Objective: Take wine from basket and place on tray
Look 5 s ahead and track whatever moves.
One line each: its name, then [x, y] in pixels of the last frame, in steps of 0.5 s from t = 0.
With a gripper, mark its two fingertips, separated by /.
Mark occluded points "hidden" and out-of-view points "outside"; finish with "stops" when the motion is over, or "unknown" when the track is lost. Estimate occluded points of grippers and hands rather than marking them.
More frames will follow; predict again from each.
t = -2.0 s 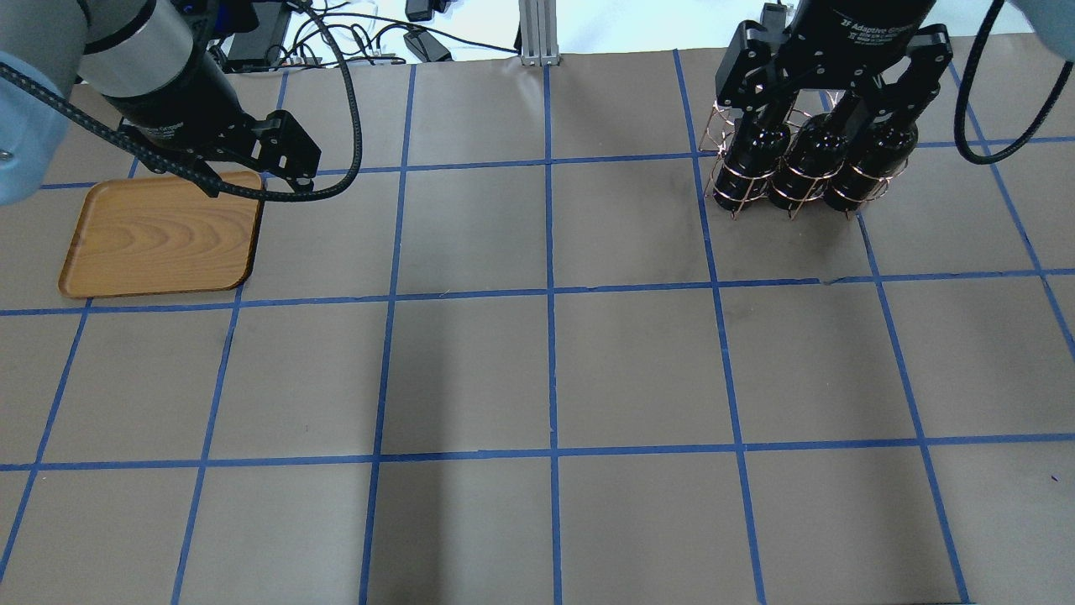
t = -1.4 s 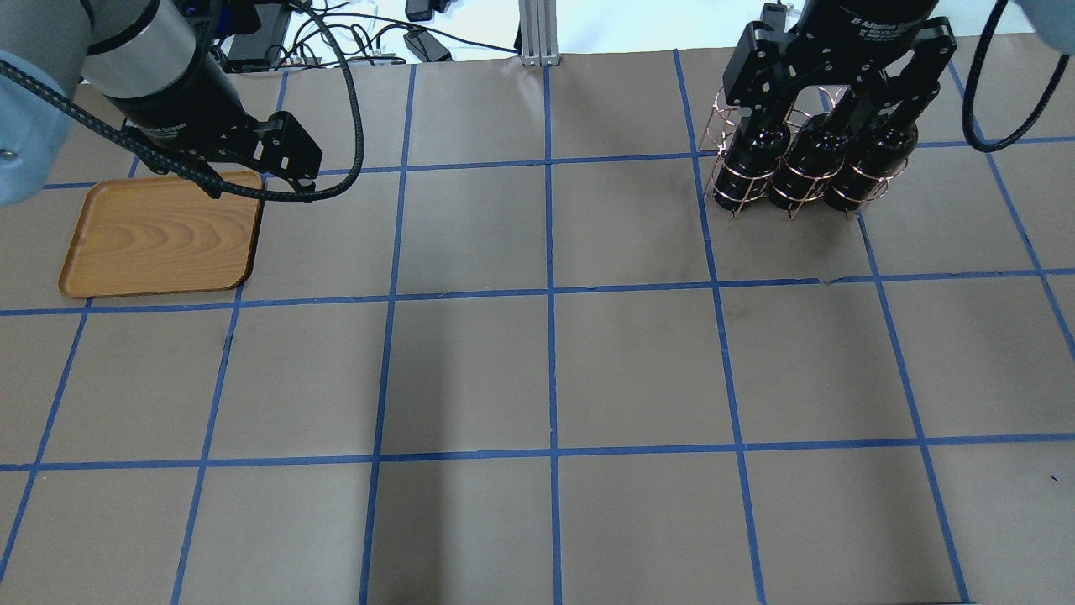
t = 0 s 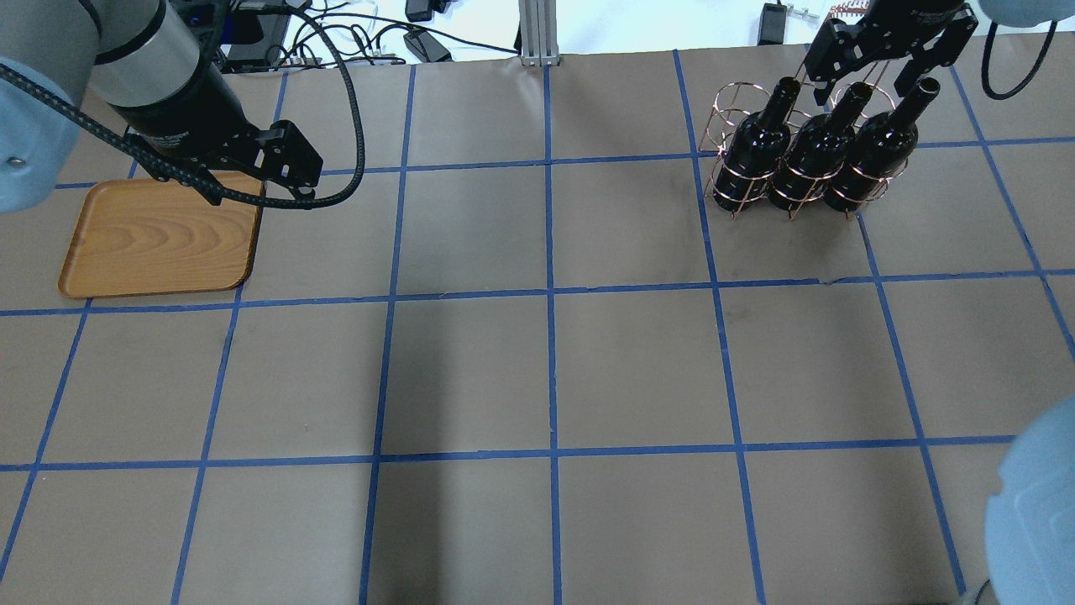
dark wine bottle: [815, 155] [815, 155] [815, 155] [815, 155] [815, 155] [815, 155] [821, 141] [845, 137] [826, 197] [739, 283] [635, 324]
robot's left gripper: [223, 197]/[307, 201] [225, 198]/[308, 201] [226, 198]/[309, 201] [226, 198]/[309, 201] [227, 198]/[309, 201] [226, 198]/[309, 201] [221, 192]/[305, 195] [213, 184]/[299, 186] [207, 179]/[294, 181] [198, 178]/[284, 180] [158, 178]/[245, 175]
robot's right gripper: [822, 99]/[896, 91] [820, 109]/[883, 101] [837, 111]/[871, 107] [847, 110]/[878, 107] [836, 105]/[868, 103] [835, 103]/[864, 102] [841, 92]/[867, 90] [883, 56]/[914, 54] [865, 132]/[900, 132] [732, 246]/[766, 247] [609, 284]/[639, 286]

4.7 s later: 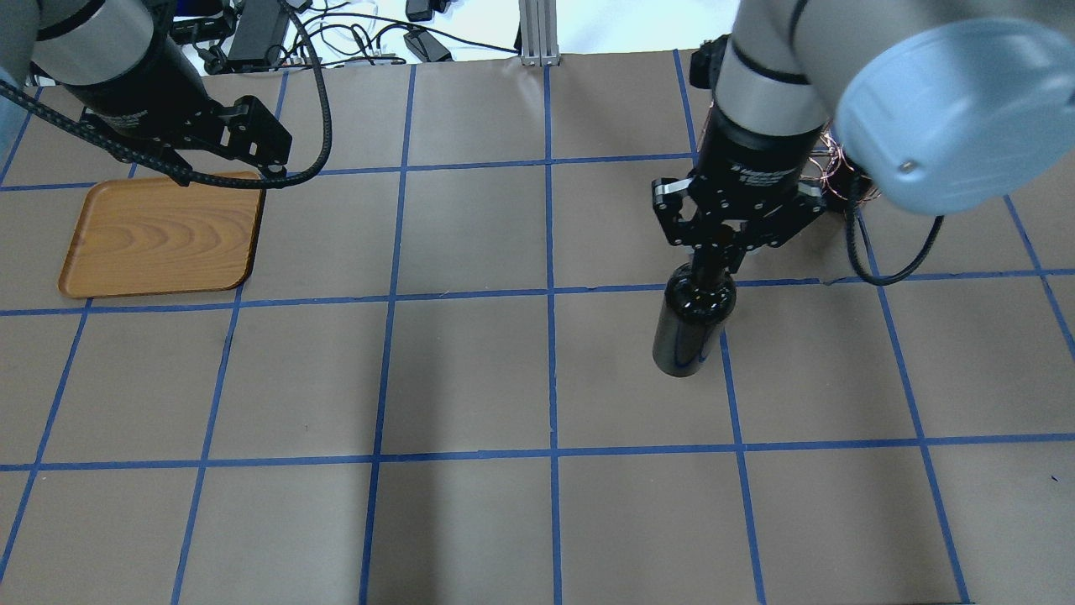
dark wine bottle: [695, 314] [577, 334] [522, 346] hidden hidden hidden [380, 350] stops
robot's left gripper: [182, 178]/[269, 178] [144, 179]/[231, 174] [140, 179]/[227, 174] [139, 180]/[226, 174] [120, 180]/[208, 173] [86, 179]/[173, 176] [79, 177]/[166, 174] [77, 174]/[165, 172] [84, 179]/[171, 177] [145, 187]/[230, 186] [260, 218]/[343, 221]
robot's right gripper: [665, 274]/[697, 275] [555, 299]/[584, 301] [468, 326]/[496, 328] [381, 324]/[409, 326] [354, 342]/[382, 344] [348, 338]/[376, 340] [352, 332]/[379, 334] [329, 325]/[393, 331] [371, 265]/[459, 273] [543, 200]/[641, 204] [666, 191]/[770, 191]

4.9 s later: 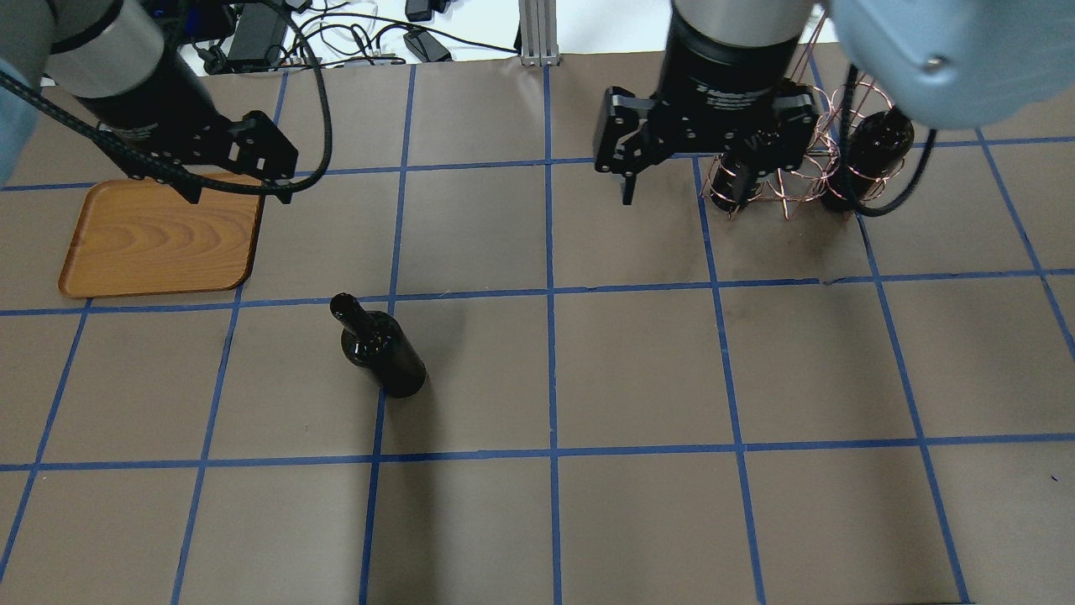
dark wine bottle: [380, 350] [380, 350] [380, 350] [380, 350] [381, 347] [353, 296] [279, 228] [176, 191] [122, 188] [113, 193] [123, 194]
robot's left gripper: [236, 207]/[321, 208] [295, 265]/[374, 270] [308, 309]/[382, 314] [323, 322]/[379, 325] [340, 320]/[366, 322] [318, 277]/[345, 279] [218, 184]/[245, 188] [87, 146]/[112, 150] [30, 149]/[54, 152] [34, 163]/[56, 165] [41, 166]/[65, 169]
robot's right gripper: [654, 197]/[759, 198] [690, 167]/[795, 163] [692, 149]/[797, 145] stops

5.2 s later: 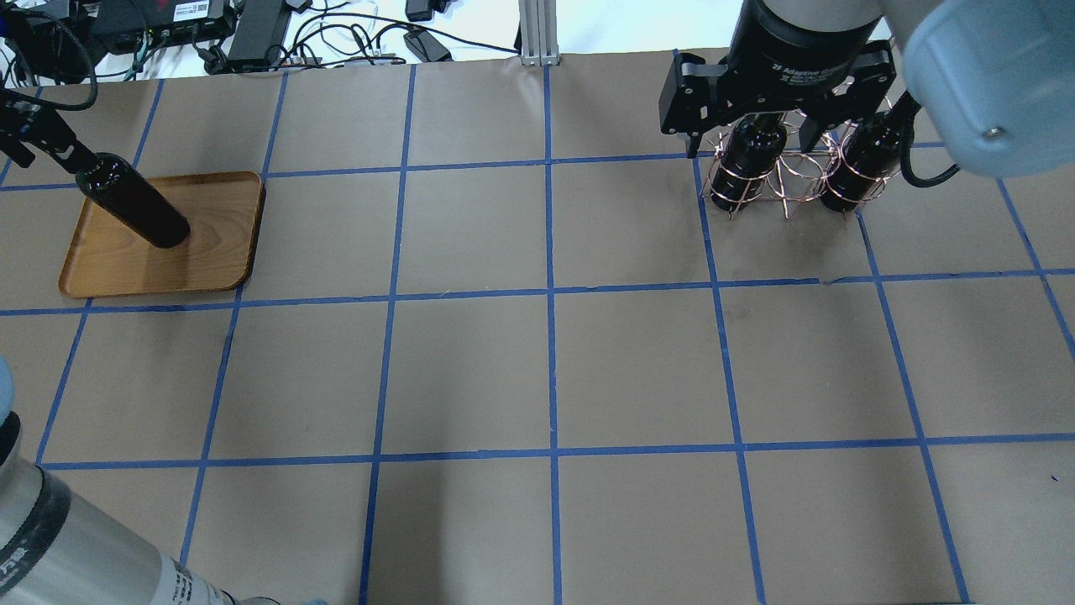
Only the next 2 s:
robot's left gripper: [29, 161]/[68, 166] outside/[68, 133] [59, 118]/[146, 123] [158, 144]/[250, 151] [217, 172]/[307, 173]

